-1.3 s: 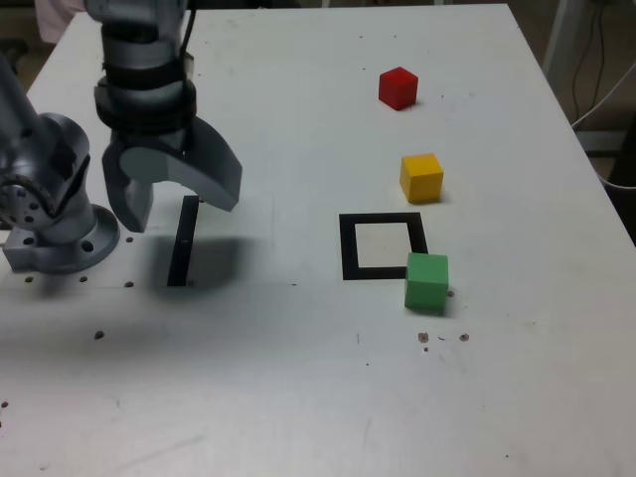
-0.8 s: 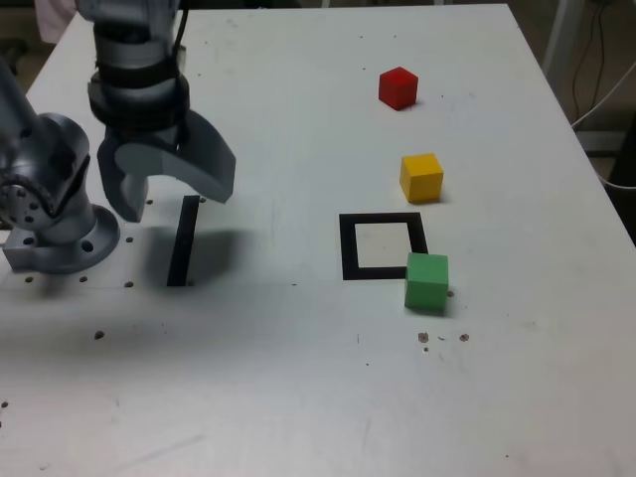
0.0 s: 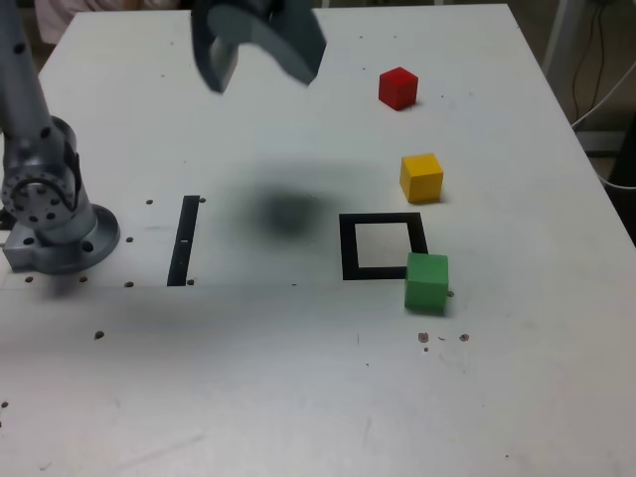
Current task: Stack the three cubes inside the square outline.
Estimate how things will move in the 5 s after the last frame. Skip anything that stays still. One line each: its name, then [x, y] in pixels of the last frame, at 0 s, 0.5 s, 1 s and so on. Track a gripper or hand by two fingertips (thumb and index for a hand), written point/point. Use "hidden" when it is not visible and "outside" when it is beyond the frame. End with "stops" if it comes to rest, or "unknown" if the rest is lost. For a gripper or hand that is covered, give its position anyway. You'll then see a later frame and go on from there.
red cube: [399, 88] [399, 88] [399, 88] [399, 88] [399, 88] [399, 88] [399, 88] [395, 88] [392, 86] [389, 80] [381, 85]
gripper: [316, 101]/[231, 78] [403, 68]/[324, 46] [428, 44]/[354, 30] [430, 71]/[361, 58] [426, 80]/[361, 78] [430, 99]/[372, 102] [427, 100]/[380, 104] [406, 94]/[380, 97] [398, 93]/[378, 95] [406, 70]/[386, 73] [387, 86]/[363, 88]

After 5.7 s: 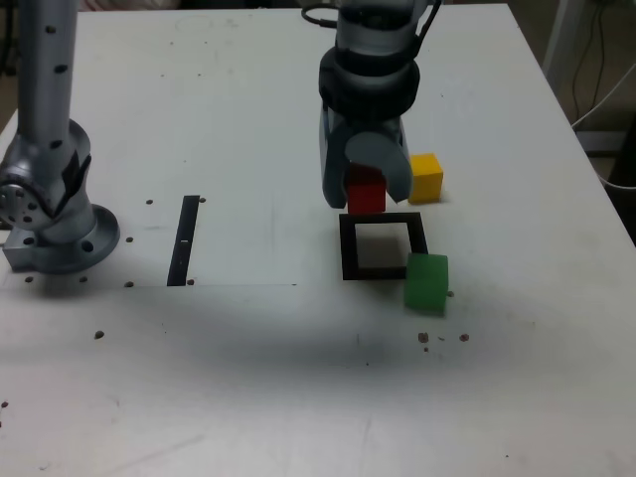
red cube: [365, 189] [376, 220] [377, 236] [384, 235] stops
yellow cube: [421, 178] [421, 178] [421, 178] [421, 178] [421, 178] [421, 178] [421, 178] [419, 177] [418, 176] [417, 176] [419, 151]
human hand: outside outside outside outside outside outside [40, 58]/[44, 69] [94, 40]/[98, 51] [148, 22]/[152, 34] [173, 19]/[177, 32] [187, 32]/[193, 39]
gripper: [377, 196]/[350, 195] [386, 227]/[359, 225] [400, 245]/[359, 241] [441, 244]/[362, 238] [443, 219]/[357, 214] [466, 164]/[378, 154] [460, 183]/[386, 171] [445, 187]/[397, 180] [430, 186]/[403, 182] [425, 182]/[405, 179] [435, 159]/[414, 157]

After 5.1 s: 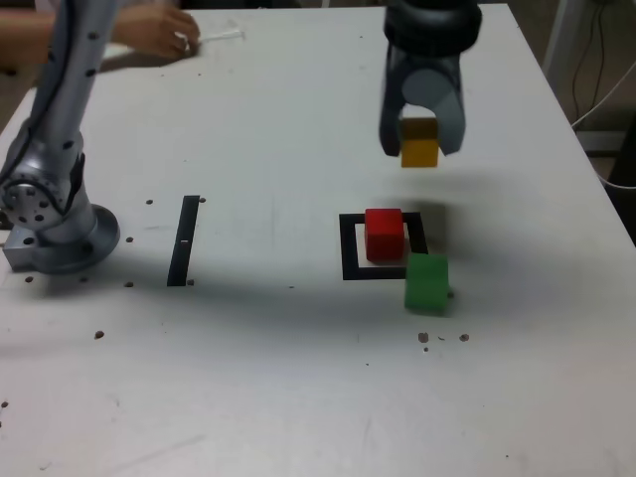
yellow cube: [419, 142] [377, 178] [379, 197] [382, 202] [386, 205] [387, 205] [387, 205] [387, 205] hidden hidden [387, 205]
human hand: [191, 35]/[198, 41] [207, 40]/[215, 46] [159, 31]/[176, 27] [148, 48]/[163, 38] [149, 53]/[162, 53] [147, 50]/[154, 60] [154, 50]/[159, 61] [157, 53]/[160, 64] outside outside outside
gripper: [431, 150]/[409, 147] [388, 186]/[365, 182] [389, 206]/[366, 202] [397, 211]/[372, 208] [433, 218]/[371, 210] [452, 213]/[361, 201] [438, 200]/[342, 188] [469, 242]/[366, 229] [472, 295]/[375, 276] [469, 306]/[384, 289] [460, 315]/[395, 304]

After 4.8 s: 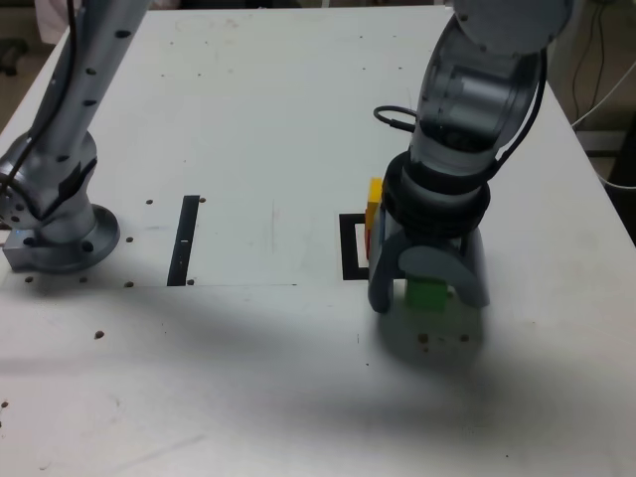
green cube: [426, 281] [421, 283] [417, 281] [420, 268] [396, 186] [375, 164] [379, 167] [383, 173] [385, 175] stops
gripper: [465, 310]/[390, 296] [449, 312]/[394, 303] [435, 306]/[397, 300] [437, 294]/[404, 289] [424, 214]/[382, 209] [375, 176]/[344, 170] [394, 192]/[364, 186] [401, 197]/[368, 191] [416, 203]/[369, 194] [447, 208]/[367, 192] [463, 196]/[365, 180]

